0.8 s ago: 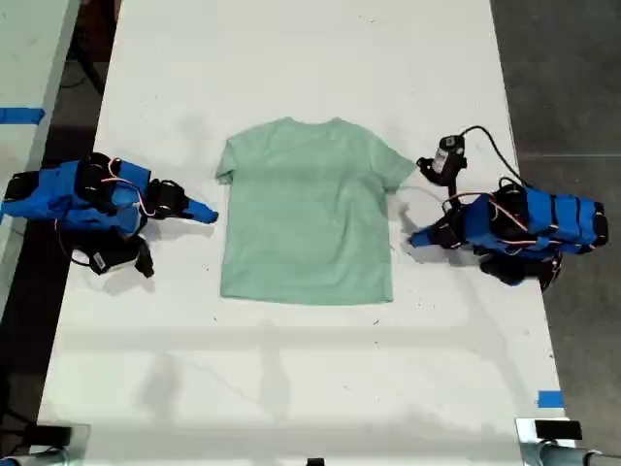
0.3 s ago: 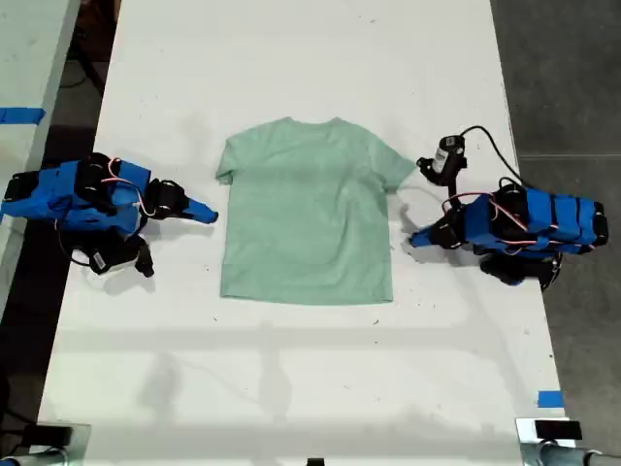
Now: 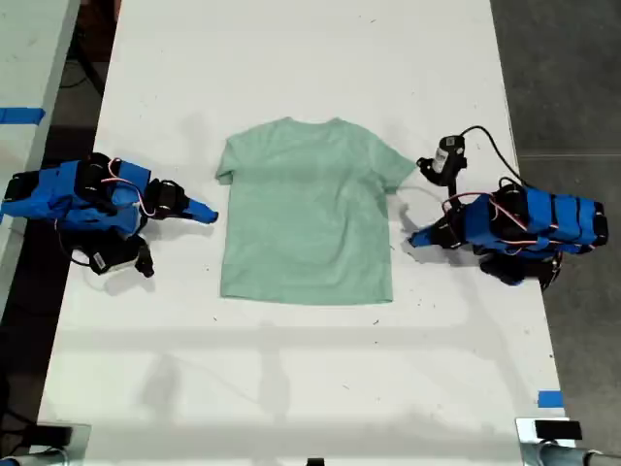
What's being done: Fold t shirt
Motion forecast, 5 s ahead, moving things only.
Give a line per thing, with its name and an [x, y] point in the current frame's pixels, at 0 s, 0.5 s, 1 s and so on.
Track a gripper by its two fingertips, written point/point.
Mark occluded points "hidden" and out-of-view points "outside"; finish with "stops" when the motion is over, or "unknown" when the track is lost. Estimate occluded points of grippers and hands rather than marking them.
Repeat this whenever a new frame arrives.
robot's right gripper: [416, 239]/[414, 241] [416, 239]/[414, 241] [414, 240]/[412, 240] [423, 202]/[411, 196] [429, 176]/[406, 165] [413, 168]/[396, 157] [410, 161]/[409, 160] [369, 137]/[367, 136] [328, 178]/[317, 179] [365, 144]/[346, 141] [418, 220]/[411, 218]

